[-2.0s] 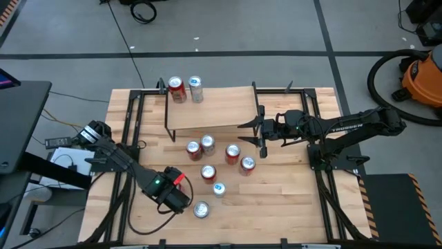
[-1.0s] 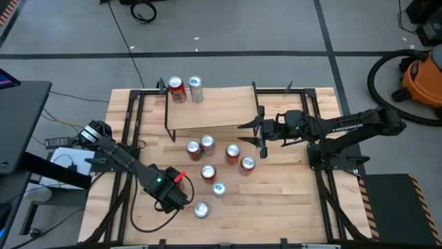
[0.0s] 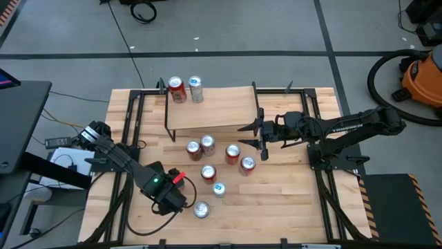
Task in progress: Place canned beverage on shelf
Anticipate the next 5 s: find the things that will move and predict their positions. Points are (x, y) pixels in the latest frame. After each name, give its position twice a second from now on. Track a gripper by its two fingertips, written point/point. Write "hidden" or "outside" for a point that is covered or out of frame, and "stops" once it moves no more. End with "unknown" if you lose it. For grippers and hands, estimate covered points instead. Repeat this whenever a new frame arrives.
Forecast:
red soda can: (176, 185) hidden hidden (176, 185) (175, 184) (175, 184) (175, 184) (175, 184) hidden hidden (191, 156)
robot's left gripper: (161, 180)/(167, 198) (166, 173)/(170, 192) (163, 172)/(167, 191) (158, 166)/(162, 186) (166, 140)/(169, 158) (176, 165)/(174, 180) (176, 165)/(172, 185) (177, 171)/(172, 191) (177, 174)/(173, 192) (176, 173)/(174, 188) (186, 152)/(185, 168)

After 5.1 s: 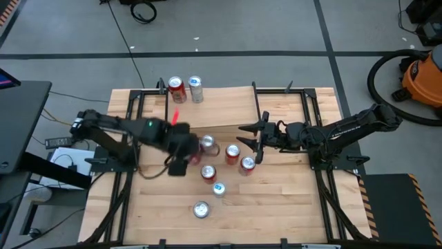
red soda can: (191, 156) (199, 138) (207, 120) (213, 105) (213, 103) (213, 99) (213, 95) (213, 92) stops
robot's left gripper: (191, 144)/(190, 160) (205, 105)/(207, 120) (211, 94)/(212, 108) (213, 92)/(214, 108) (214, 87)/(214, 104) (217, 82)/(217, 99) (216, 76)/(216, 94) (218, 79)/(218, 96) (222, 78)/(221, 96) (210, 122)/(206, 139) (198, 148)/(193, 163)

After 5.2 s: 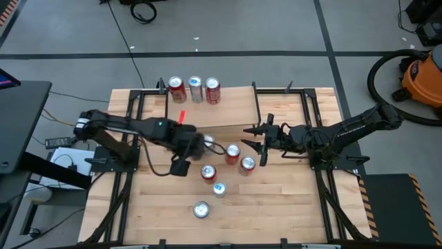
robot's left gripper: (194, 148)/(191, 163) (190, 144)/(191, 160) (195, 138)/(196, 156) (205, 156)/(201, 175) (211, 166)/(208, 185) (209, 166)/(204, 185) (203, 158)/(198, 177) (196, 141)/(193, 159) (196, 138)/(193, 156) (192, 141)/(190, 158) (193, 143)/(193, 158)

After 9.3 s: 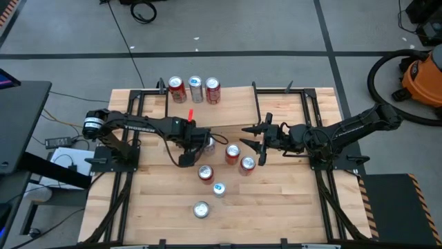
red soda can: (194, 151) hidden hidden hidden hidden hidden hidden hidden hidden (198, 146) (205, 128)
robot's left gripper: (193, 137)/(192, 155) (196, 141)/(188, 157) (194, 142)/(188, 155) (188, 142)/(192, 154) (188, 142)/(193, 159) (194, 142)/(187, 159) (194, 144)/(188, 160) (195, 144)/(192, 160) (193, 145)/(191, 160) (194, 138)/(194, 153) (199, 115)/(202, 131)

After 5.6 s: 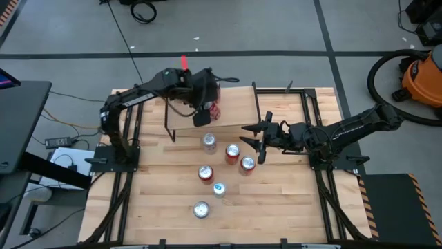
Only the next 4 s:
robot's left gripper: (206, 97)/(209, 112) (208, 97)/(210, 111) (211, 98)/(212, 113) (215, 95)/(216, 113) (218, 90)/(219, 109) (218, 109)/(216, 129) (211, 144)/(205, 163) (206, 164)/(199, 182) (210, 165)/(204, 183)

